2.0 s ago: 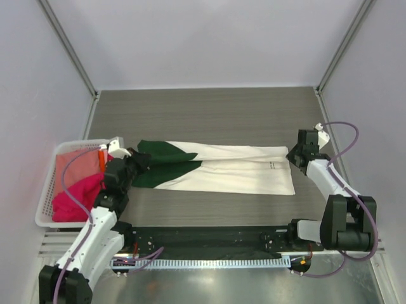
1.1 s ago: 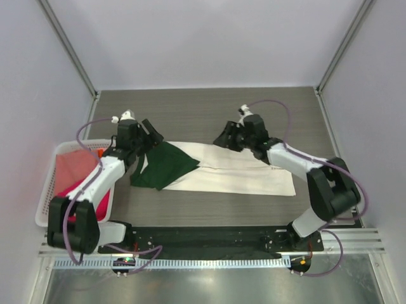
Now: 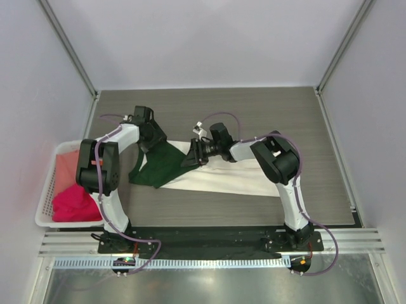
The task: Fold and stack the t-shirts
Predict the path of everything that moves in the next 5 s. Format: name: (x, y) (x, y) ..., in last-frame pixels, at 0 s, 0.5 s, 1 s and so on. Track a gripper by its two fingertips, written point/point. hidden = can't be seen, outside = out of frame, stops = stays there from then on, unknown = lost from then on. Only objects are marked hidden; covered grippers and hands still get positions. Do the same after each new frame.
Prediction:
robot's left gripper: (154, 150)/(165, 141) (153, 149)/(164, 140) (151, 150)/(163, 141) (146, 153)/(159, 142) (144, 152)/(157, 141) (144, 153)/(157, 141) (144, 159)/(157, 147) (145, 164)/(158, 152) (148, 171)/(160, 160) stops
robot's right gripper: (181, 166)/(185, 167) (193, 186)/(197, 185) (187, 180)/(195, 175) (180, 189)/(187, 178) (173, 189)/(178, 179) (175, 185)/(176, 184) (178, 182)/(178, 182) (183, 175)/(183, 175) (185, 172)/(189, 172) (179, 180)/(185, 173) (178, 191)/(185, 178)

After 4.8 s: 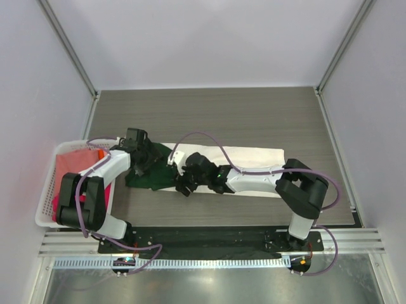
robot's left gripper: (150, 170)/(162, 159) (152, 171)/(164, 160) (150, 172)/(163, 161) (147, 171)/(160, 161) (152, 179)/(162, 172) (152, 184)/(162, 176) (157, 184)/(158, 184) (158, 184)/(158, 184) (158, 185)/(158, 185) (154, 187)/(154, 187) (152, 189)/(155, 187)
robot's right gripper: (177, 189)/(183, 177) (182, 183)/(184, 181) (187, 177)/(188, 175) (185, 176)/(186, 175) (189, 173)/(190, 173) (188, 174)/(189, 173) (188, 174)/(190, 173) (189, 178)/(193, 175) (190, 181)/(190, 181) (195, 176)/(195, 176) (198, 181)/(202, 180)

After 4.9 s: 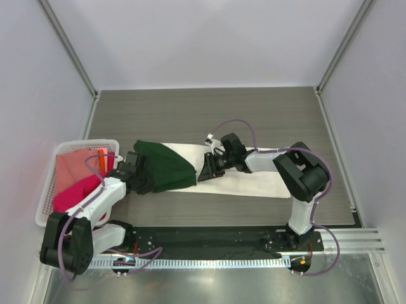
robot's left gripper: (153, 188)/(154, 188) (150, 182)/(157, 177) (156, 184)/(162, 180) (148, 180)/(154, 175) (151, 165)/(159, 159) (153, 164)/(161, 159) (149, 179)/(156, 173) (146, 189)/(153, 181) (151, 168)/(157, 162) (176, 121)/(182, 116) (182, 109)/(190, 100)
robot's right gripper: (198, 180)/(201, 180) (196, 176)/(198, 176) (190, 182)/(190, 182) (206, 172)/(209, 173) (262, 150)/(264, 151) (278, 172)/(278, 172) (262, 162)/(264, 163) (237, 177)/(245, 176) (241, 186)/(247, 186) (192, 192)/(199, 191) (205, 143)/(215, 145)

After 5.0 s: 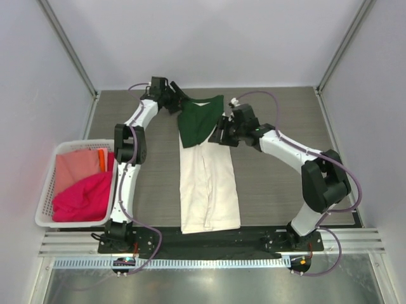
green and white t-shirt: (207, 166) (207, 166) (206, 163) (205, 156) (205, 155) (205, 155) (205, 155) (205, 155) (205, 153) (205, 135) (206, 129)
robot's left gripper: (181, 108)/(190, 99) (175, 115)/(184, 105) (178, 124)/(184, 118) (185, 110)/(188, 105) (167, 146)/(180, 133) (161, 196)/(174, 187) (170, 212)/(179, 206) (176, 213)/(181, 210) (182, 215)/(182, 215) (183, 167)/(183, 167) (184, 142)/(184, 142)
robot's right gripper: (208, 141)/(218, 143) (221, 127)/(230, 132) (220, 117)/(225, 121) (220, 110)/(222, 111) (229, 138)/(236, 143) (238, 189)/(245, 192) (228, 212)/(233, 213) (232, 213)/(232, 213) (232, 209)/(232, 209) (233, 157)/(233, 157) (226, 132)/(226, 132)

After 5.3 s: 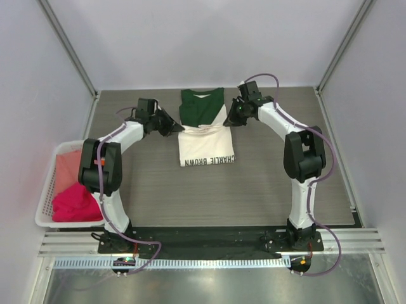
green and white t-shirt: (206, 127) (206, 127) (206, 127) (206, 127) (206, 127) (212, 145) (216, 153) (217, 150) (217, 147) (216, 146) (238, 145)
robot's left gripper: (183, 129)/(184, 129) (175, 140)/(186, 127) (177, 172)/(185, 163) (182, 165)/(187, 160) (188, 162)/(188, 161) (187, 180)/(187, 180) (190, 173)/(190, 173) (192, 143)/(192, 143) (188, 126)/(195, 119) (177, 138)/(189, 130) (177, 153)/(190, 147)
robot's right gripper: (225, 125)/(225, 125) (223, 128)/(237, 134) (229, 158)/(237, 161) (229, 160)/(231, 161) (230, 160)/(231, 161) (238, 170)/(239, 170) (246, 159)/(247, 159) (244, 138)/(245, 138) (231, 116)/(243, 122) (236, 133)/(246, 137) (240, 147)/(240, 147)

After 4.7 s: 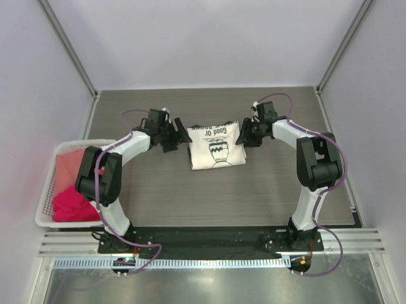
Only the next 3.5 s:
green and white t-shirt: (216, 146) (258, 144) (299, 143) (308, 143) (309, 143) (312, 144) stops
robot's left gripper: (178, 147)/(191, 140) (176, 155)/(190, 149) (180, 157)/(194, 153) (178, 152)/(192, 148) (178, 151)/(192, 148) (178, 151)/(192, 147) (167, 150)/(184, 145) (150, 161)/(168, 155)
robot's right gripper: (236, 143)/(244, 146) (253, 146)/(253, 146) (331, 130)/(345, 137) (297, 111)/(310, 117) (275, 140)/(275, 140) (286, 151)/(286, 151) (273, 139)/(284, 141) (254, 158)/(274, 161)

